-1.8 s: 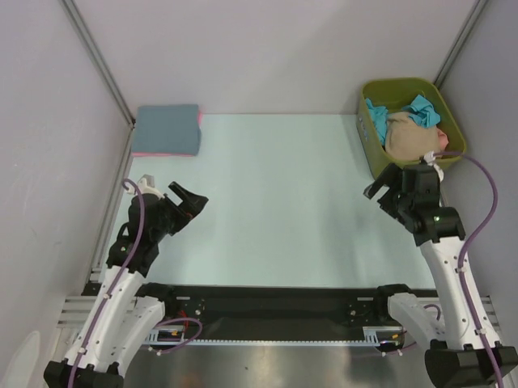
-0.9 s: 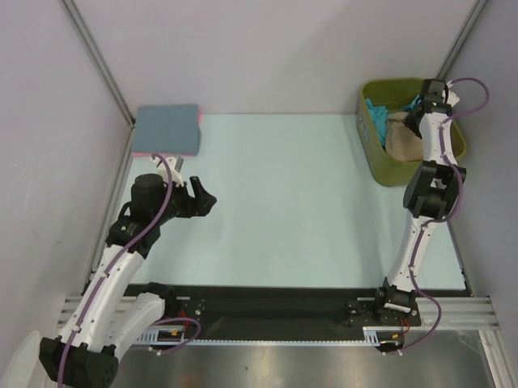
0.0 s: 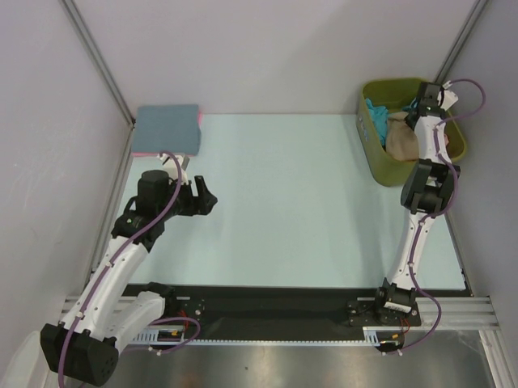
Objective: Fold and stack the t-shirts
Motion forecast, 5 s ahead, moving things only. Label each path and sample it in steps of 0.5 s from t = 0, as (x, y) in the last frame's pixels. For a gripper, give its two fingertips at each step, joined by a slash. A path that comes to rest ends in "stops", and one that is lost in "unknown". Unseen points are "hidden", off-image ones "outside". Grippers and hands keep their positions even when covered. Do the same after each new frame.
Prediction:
tan t-shirt: (411, 137) (410, 116) (416, 106) (420, 81) (371, 131) (310, 228) (314, 231) (310, 232) (297, 233) (287, 234) (255, 228)
robot's left gripper: (195, 198)/(216, 199) (196, 194)/(217, 196) (191, 194)/(212, 197) (187, 202)/(207, 204) (185, 206)/(205, 207) (201, 222)/(220, 219) (225, 254)/(243, 252) (222, 246)/(222, 246) (188, 224)/(188, 224) (176, 224)/(176, 224) (157, 207)/(157, 207)
robot's right gripper: (416, 126)/(416, 126) (436, 76)/(436, 76) (470, 31)/(470, 31) (478, 4)/(478, 4) (354, 10)/(357, 12) (294, 204)/(316, 208) (321, 247)/(340, 251) (306, 254)/(325, 256) (322, 254)/(347, 260) (337, 271)/(345, 274) (329, 243)/(329, 243)

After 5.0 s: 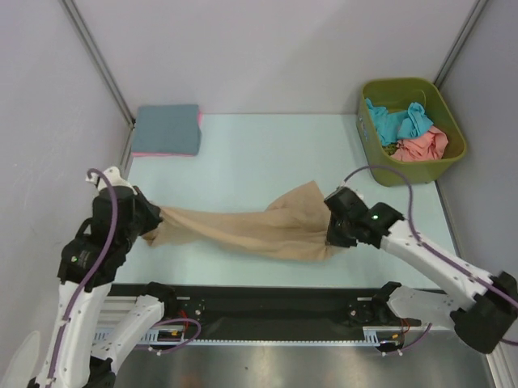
tan t-shirt: (255, 228) (247, 218) (272, 243) (281, 251) (282, 251) (282, 251) (280, 244) (241, 210) (246, 204) (261, 203) (260, 191)
robot's left gripper: (157, 207)/(157, 207) (123, 178)/(123, 178) (183, 216)/(190, 213) (189, 257)/(206, 247) (192, 265)/(203, 257) (193, 273)/(205, 263) (193, 232)/(193, 232) (113, 155)/(113, 155) (33, 122)/(33, 122) (147, 85)/(147, 85) (186, 71)/(187, 71)
robot's right gripper: (329, 243)/(329, 243) (368, 208)/(368, 208) (340, 207)/(340, 207) (351, 210)/(351, 210) (350, 213)/(350, 213) (351, 212)/(351, 212) (352, 207)/(352, 207) (379, 166)/(379, 166) (399, 156)/(399, 156) (339, 145)/(339, 145) (312, 120)/(316, 122)

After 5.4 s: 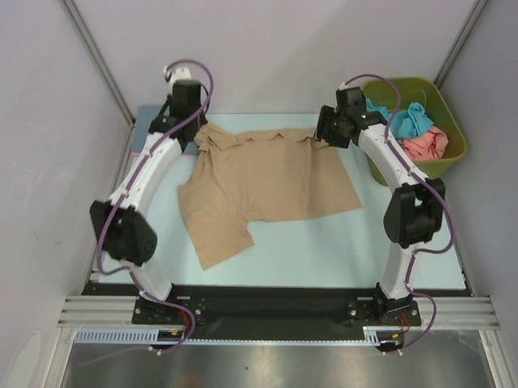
tan t-shirt: (259, 181) (259, 181) (259, 181) (259, 181) (260, 180) (260, 180) (259, 181) (258, 181) (249, 176) (224, 170) (227, 164)
robot's left gripper: (186, 118)/(195, 115) (197, 226)/(200, 224) (196, 269)/(203, 263) (199, 268)/(205, 263) (202, 263)/(202, 263) (193, 239)/(193, 239) (170, 240)/(170, 240) (168, 239)/(168, 239) (161, 203)/(161, 203) (100, 128)/(100, 128) (87, 19)/(87, 19)
robot's right gripper: (314, 140)/(329, 145) (356, 203)/(362, 206) (354, 199)/(359, 202) (354, 199)/(359, 202) (351, 199)/(361, 205) (349, 203)/(359, 210) (349, 210)/(359, 219) (352, 213)/(357, 217) (348, 212)/(348, 212) (372, 156)/(372, 156) (386, 79)/(386, 79)

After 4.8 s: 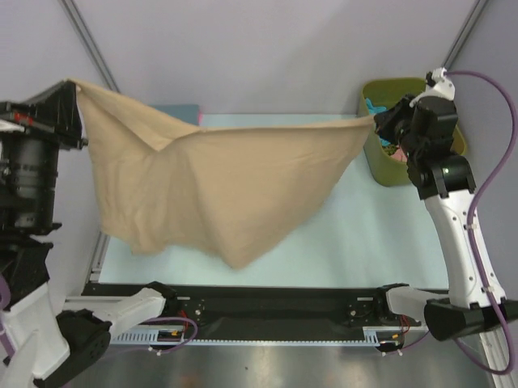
tan t-shirt: (213, 174) (220, 145) (217, 153) (255, 220) (277, 207) (266, 181) (255, 159) (222, 186) (250, 214) (271, 224) (270, 214)
robot's left gripper: (72, 76)/(72, 76) (87, 10)/(87, 10) outside (120, 68)/(120, 68) (189, 118)/(189, 118) (185, 94)/(185, 94) (139, 62)/(139, 62) outside (103, 81)/(103, 81) (184, 141)/(184, 141) (188, 126)/(188, 126)
robot's right gripper: (379, 116)/(379, 116) (408, 53)/(408, 53) (482, 94)/(482, 94) (400, 100)/(400, 100) (343, 126)/(343, 126) (338, 104)/(338, 104) (375, 71)/(375, 71) (429, 69)/(429, 69) (371, 76)/(371, 76) (329, 123)/(329, 123) (328, 115)/(328, 115)

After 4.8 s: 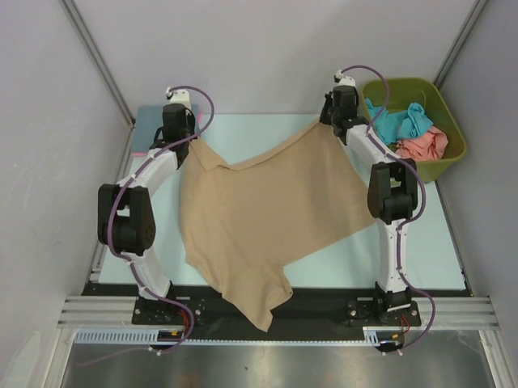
tan t-shirt: (270, 213) (271, 216) (273, 220) (275, 222) (275, 225) stops
robot's left gripper: (186, 126)/(186, 126) (190, 143)/(190, 143) (193, 172)/(193, 172) (193, 191)/(193, 191) (196, 212)/(196, 212) (183, 222)/(199, 215) (173, 192)/(191, 187) (188, 187)/(196, 185) (192, 199)/(200, 196) (193, 202)/(196, 200) (192, 199)/(192, 199)
robot's right gripper: (324, 114)/(324, 114) (331, 122)/(331, 122) (334, 140)/(334, 140) (348, 138)/(348, 138) (349, 146)/(349, 146) (348, 165)/(361, 167) (322, 138)/(343, 138) (317, 149)/(333, 152) (324, 154)/(339, 158) (327, 154)/(343, 157) (332, 150)/(345, 152)

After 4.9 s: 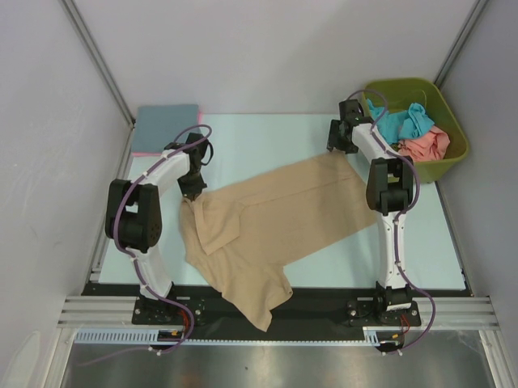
tan t-shirt: (274, 227) (274, 227) (274, 226) (274, 223) (276, 220) (276, 217) stops
robot's left gripper: (193, 199)/(193, 199) (192, 196)/(192, 196) (188, 195)/(188, 195) (179, 199)/(179, 199) (176, 210)/(176, 210) (177, 198)/(177, 198) (169, 185)/(181, 177) (179, 192)/(189, 185) (185, 195)/(188, 193) (177, 194)/(177, 194) (169, 201)/(180, 193)
robot's right gripper: (331, 150)/(346, 152) (333, 149)/(341, 150) (337, 148)/(337, 148) (336, 141)/(336, 141) (340, 135)/(340, 135) (338, 137)/(338, 137) (339, 134)/(339, 134) (338, 133)/(338, 133) (337, 133)/(337, 133) (340, 131)/(340, 131) (337, 130)/(345, 132)

